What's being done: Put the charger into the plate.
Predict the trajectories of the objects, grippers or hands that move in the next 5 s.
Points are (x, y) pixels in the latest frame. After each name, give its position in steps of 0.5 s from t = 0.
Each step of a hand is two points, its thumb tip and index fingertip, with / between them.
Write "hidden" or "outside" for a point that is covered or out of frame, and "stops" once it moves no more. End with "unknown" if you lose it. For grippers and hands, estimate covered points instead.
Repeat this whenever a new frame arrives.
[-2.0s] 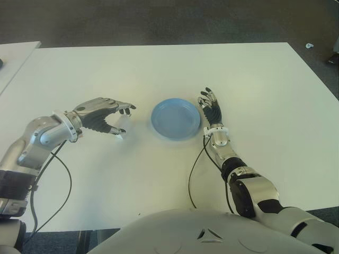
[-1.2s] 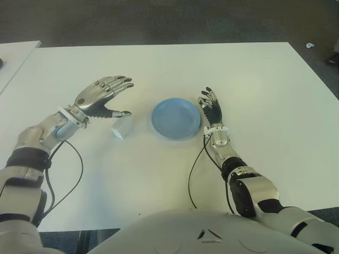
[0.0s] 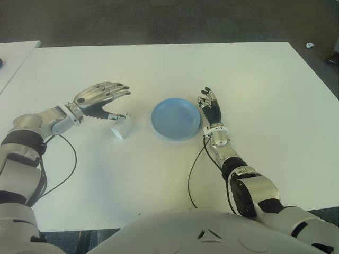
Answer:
left robot hand: (125, 117)/(130, 93) (123, 120)/(129, 98) (120, 125)/(128, 104) (118, 127)/(127, 108) (117, 128)/(126, 109) (117, 127)/(127, 107) (119, 126)/(128, 103) (121, 127)/(130, 103) (123, 129)/(131, 104) (123, 130)/(131, 106) (122, 132)/(131, 109)

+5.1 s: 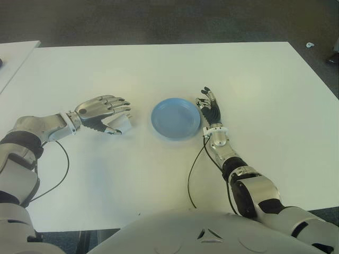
left robot hand: (121, 133)/(130, 109) (120, 133)/(129, 109) (119, 133)/(128, 110) (118, 134)/(128, 111) (118, 136)/(128, 112) (118, 140)/(127, 116) (118, 139)/(126, 115) (119, 132)/(127, 108) (121, 121)/(131, 97) (122, 116)/(134, 97) (123, 112)/(136, 96)

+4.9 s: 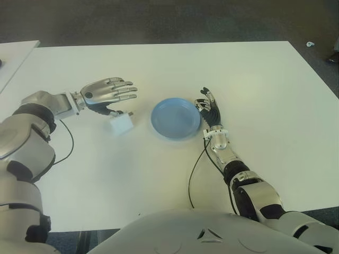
white charger: (122, 124) (121, 128) (121, 132) (121, 135) stops
left robot hand: (123, 113)/(137, 96) (124, 111)/(135, 93) (126, 110)/(133, 89) (127, 109)/(132, 86) (128, 108)/(132, 85) (121, 115)/(126, 93) (118, 126)/(126, 104) (115, 134)/(124, 112) (114, 140)/(123, 117) (116, 141)/(122, 118) (122, 138)/(123, 115)

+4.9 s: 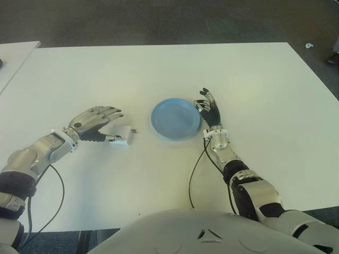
left robot hand: (121, 138)/(123, 115) (122, 137)/(123, 114) (123, 136)/(123, 113) (124, 137)/(124, 115) (122, 140)/(124, 117) (121, 141)/(124, 117) (121, 141)/(123, 118) (120, 142)/(123, 119) (120, 143)/(123, 120) (120, 144)/(123, 122) (120, 147)/(124, 124)

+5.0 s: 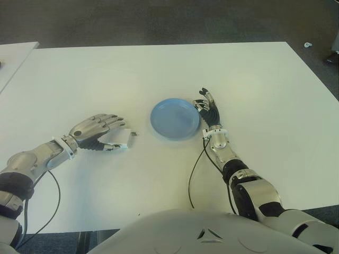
left robot hand: (120, 147)/(124, 124) (120, 148)/(124, 125) (119, 148)/(123, 125) (118, 148)/(123, 125) (118, 149)/(122, 125) (117, 150)/(122, 125) (117, 149)/(122, 124) (117, 149)/(122, 124) (119, 148)/(119, 125) (120, 148)/(116, 126) (120, 148)/(114, 127)

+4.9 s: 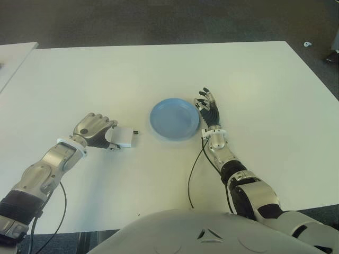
white charger: (122, 137) (122, 138) (122, 138) (123, 130) (124, 122) stops
left robot hand: (120, 148)/(114, 126) (119, 149)/(113, 128) (120, 148)/(113, 128) (114, 137)/(112, 119) (119, 125)/(115, 107) (122, 123)/(118, 105) (124, 123)/(120, 104) (126, 125)/(124, 102) (130, 126)/(127, 96) (130, 127)/(127, 101) (129, 128)/(127, 102)

